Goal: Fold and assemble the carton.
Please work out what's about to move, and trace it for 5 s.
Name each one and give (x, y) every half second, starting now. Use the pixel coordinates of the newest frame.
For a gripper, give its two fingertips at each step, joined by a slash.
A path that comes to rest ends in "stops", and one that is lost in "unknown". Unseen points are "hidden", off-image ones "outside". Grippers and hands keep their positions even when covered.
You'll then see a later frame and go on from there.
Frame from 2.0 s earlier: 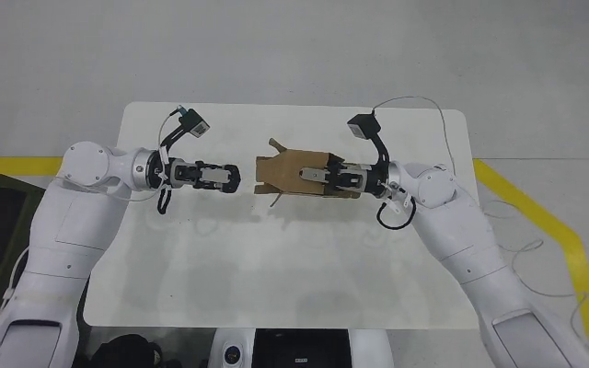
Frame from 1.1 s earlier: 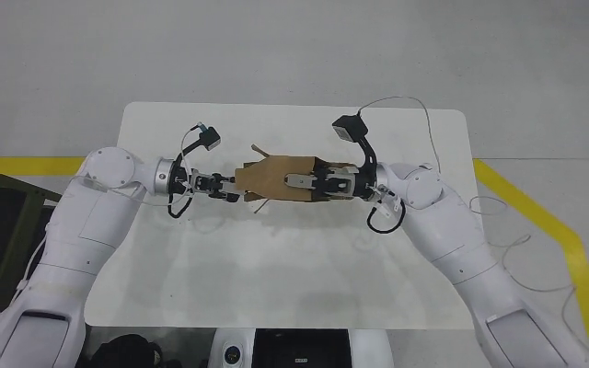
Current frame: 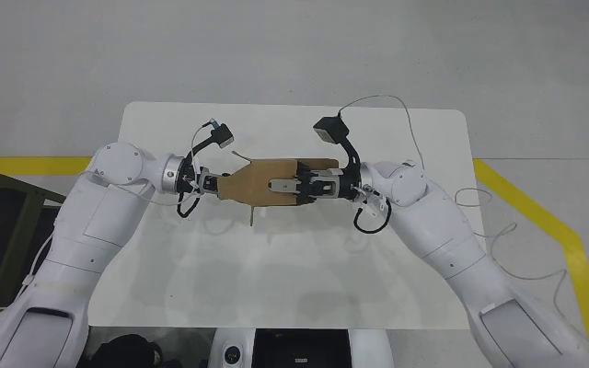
brown cardboard carton: (275, 182) (271, 182) (270, 183) (283, 175) (287, 175) (283, 178) (274, 183) (267, 186) (273, 179) (290, 161) (278, 174)
robot's left gripper: (253, 192)/(255, 193) (253, 191)/(255, 192) (254, 190)/(255, 191) (247, 184)/(246, 186) (232, 177)/(232, 180) (240, 184)/(243, 187) (241, 182)/(243, 185) (241, 182)/(242, 184) (241, 181)/(242, 183) (242, 193)/(246, 197) (246, 189)/(248, 193)
robot's right gripper: (269, 184)/(269, 184) (266, 186)/(266, 186) (265, 185)/(264, 184) (279, 174)/(279, 173) (287, 170)/(287, 170) (275, 180)/(275, 179) (264, 187)/(264, 186) (263, 187)/(263, 187) (262, 187)/(262, 186) (285, 161)/(285, 161) (273, 177)/(273, 177)

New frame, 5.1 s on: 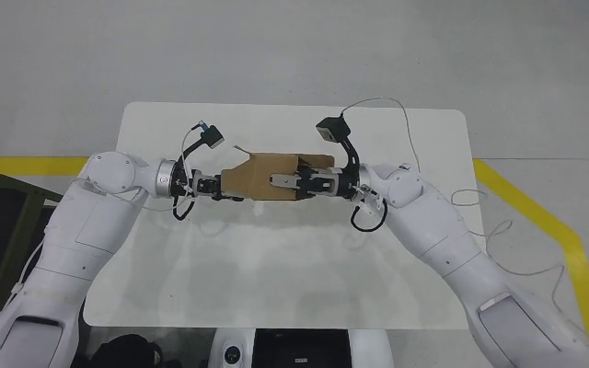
brown cardboard carton: (275, 177) (277, 183) (279, 190) (278, 197) (274, 200) (273, 197) (271, 198) (280, 192) (285, 190) (286, 189) (279, 191)
robot's left gripper: (247, 189)/(249, 194) (247, 190)/(250, 195) (244, 189)/(246, 192) (230, 175)/(229, 176) (237, 182)/(238, 184) (242, 186)/(243, 190) (243, 185)/(245, 189) (238, 182)/(238, 184) (236, 183)/(239, 188) (234, 185)/(243, 189) (240, 186)/(247, 192)
robot's right gripper: (270, 179)/(270, 178) (265, 180)/(265, 180) (273, 183)/(273, 183) (274, 202)/(274, 202) (270, 199)/(270, 199) (267, 199)/(267, 199) (262, 202)/(262, 202) (274, 194)/(274, 193) (285, 188)/(285, 188) (279, 190)/(279, 190) (268, 195)/(267, 194)

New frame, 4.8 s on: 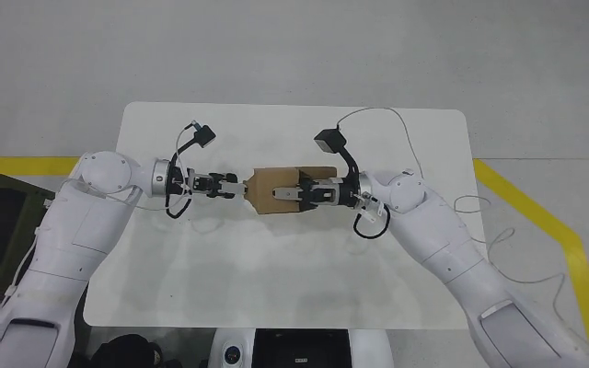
brown cardboard carton: (283, 190) (273, 193) (280, 194) (287, 195) (291, 195) (292, 194) (295, 193) (301, 195) (302, 204) stops
robot's left gripper: (236, 187)/(245, 190) (241, 186)/(247, 192) (243, 186)/(247, 193) (233, 173)/(243, 192) (237, 168)/(252, 210) (244, 166)/(259, 214) (244, 164)/(261, 213) (255, 168)/(266, 223) (265, 170)/(275, 226) (277, 180)/(287, 235) (279, 181)/(289, 235)
robot's right gripper: (273, 192)/(272, 192) (260, 197)/(260, 197) (260, 193)/(260, 193) (275, 194)/(274, 194) (277, 190)/(277, 190) (279, 186)/(281, 192) (292, 186)/(294, 190) (305, 193)/(308, 195) (304, 200)/(307, 201) (318, 201)/(318, 201) (319, 204)/(320, 204)

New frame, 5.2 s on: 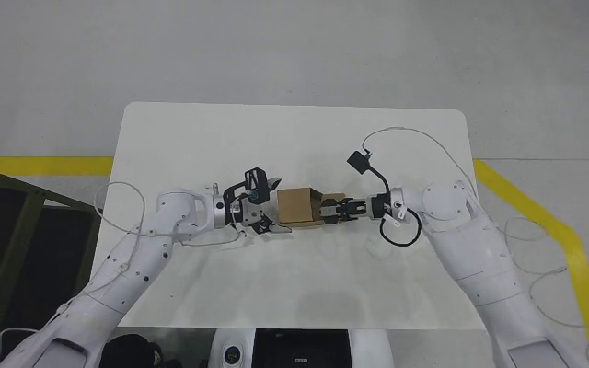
robot's right gripper: (319, 212)/(319, 212) (330, 229)/(330, 229) (314, 222)/(314, 222) (300, 214)/(300, 214) (313, 211)/(313, 211) (316, 205)/(316, 205) (301, 208)/(301, 208) (318, 200)/(319, 200) (342, 209)/(347, 210) (340, 212)/(349, 215) (324, 211)/(332, 213)

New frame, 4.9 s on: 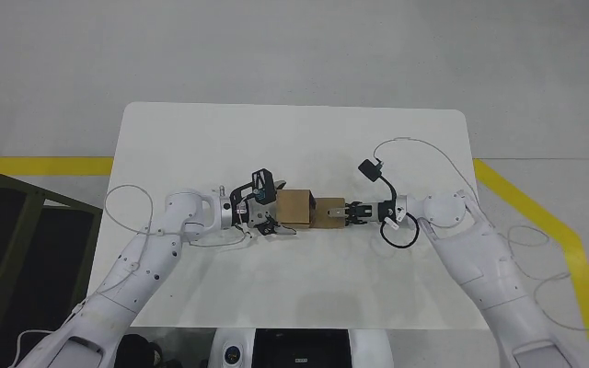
robot's right gripper: (328, 212)/(336, 214) (315, 208)/(321, 209) (309, 206)/(315, 207) (310, 209)/(314, 210) (312, 210)/(316, 211) (311, 211)/(314, 211) (303, 212)/(307, 212) (306, 210)/(311, 210) (316, 216)/(316, 216) (307, 218)/(307, 218) (310, 213)/(310, 213)

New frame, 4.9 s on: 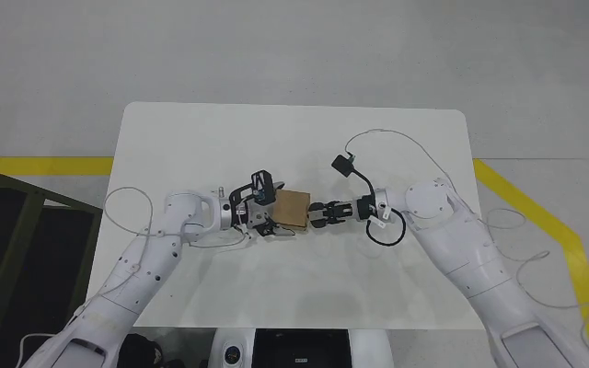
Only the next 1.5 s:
robot's left gripper: (282, 185)/(293, 237) (271, 174)/(283, 227) (238, 145)/(260, 196) (208, 122)/(235, 173)
robot's right gripper: (307, 216)/(307, 216) (317, 207)/(321, 206) (330, 193)/(338, 171) (356, 154)/(376, 124)

